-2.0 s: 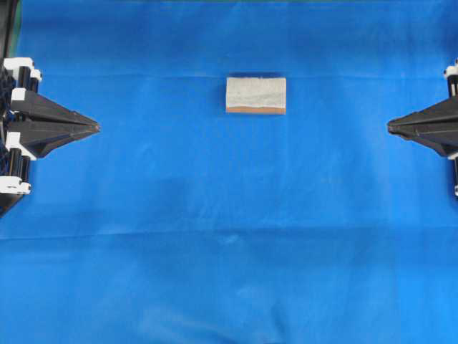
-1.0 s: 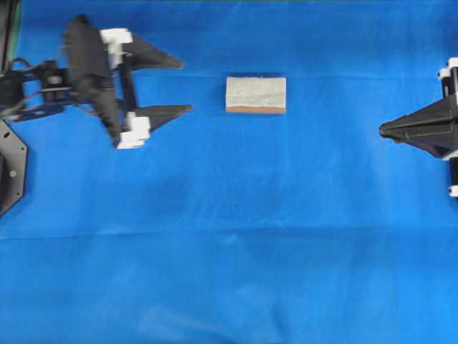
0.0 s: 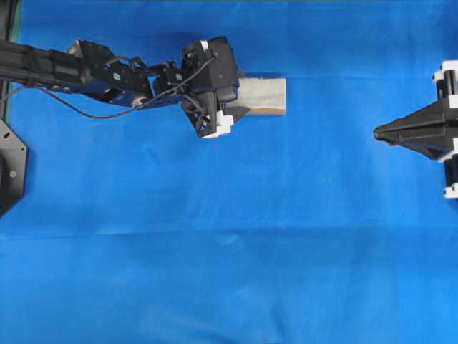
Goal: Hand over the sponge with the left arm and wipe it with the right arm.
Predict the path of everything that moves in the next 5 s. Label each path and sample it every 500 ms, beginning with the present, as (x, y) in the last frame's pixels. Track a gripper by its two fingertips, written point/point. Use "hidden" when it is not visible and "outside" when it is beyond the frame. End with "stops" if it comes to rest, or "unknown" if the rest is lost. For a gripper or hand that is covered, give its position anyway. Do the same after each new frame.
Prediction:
grey and orange sponge: (255, 95) (255, 96) (261, 112) (260, 133) (259, 154) (258, 166) (257, 167) (254, 167) (253, 166) (253, 166) (259, 167)
robot's left gripper: (245, 72)/(253, 116) (243, 85)/(247, 105) (248, 101)/(252, 123) (248, 154)/(250, 178) (248, 154)/(250, 178) (248, 154)/(249, 178) (248, 154)/(250, 178) (247, 154)/(249, 174) (247, 155)/(249, 173) (243, 141)/(246, 184) (192, 137)/(188, 189)
robot's right gripper: (382, 142)/(380, 125) (381, 142)/(380, 125) (375, 139)/(374, 123) (369, 138)/(368, 122) (352, 140)/(351, 124) (295, 180)/(293, 125) (268, 189)/(269, 137) (258, 194)/(260, 145) (258, 184)/(259, 155) (264, 183)/(265, 158) (278, 186)/(278, 161)

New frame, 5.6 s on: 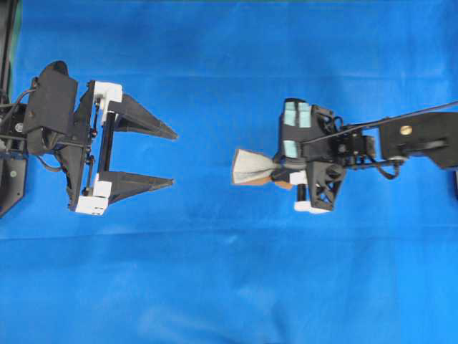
grey and orange sponge: (266, 169) (255, 166) (252, 165) (251, 165) (249, 165) (250, 180) (262, 109) (256, 130) (256, 134) (257, 137) (257, 140)
robot's right gripper: (271, 183)/(272, 159) (259, 182)/(260, 161) (261, 142)/(264, 122) (266, 116)/(271, 96) (258, 194)/(259, 173) (260, 196)/(260, 175) (268, 120)/(272, 100) (262, 151)/(265, 131) (261, 221)/(261, 199) (263, 165)/(266, 144) (263, 152)/(267, 132)

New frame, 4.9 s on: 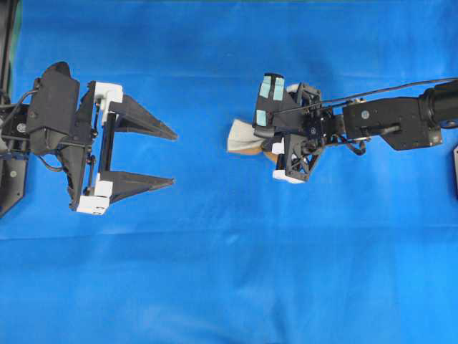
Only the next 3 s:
robot's left gripper: (176, 133)/(171, 185) (176, 133)/(171, 185) (176, 133)/(171, 185) (176, 132)/(171, 185) (176, 133)/(171, 185) (159, 127)/(153, 180) (98, 118)/(87, 173)
robot's right gripper: (264, 151)/(267, 131) (260, 161)/(265, 126) (261, 163)/(268, 118) (272, 156)/(280, 103) (277, 160)/(283, 106) (299, 156)/(304, 100) (381, 141)/(387, 81)

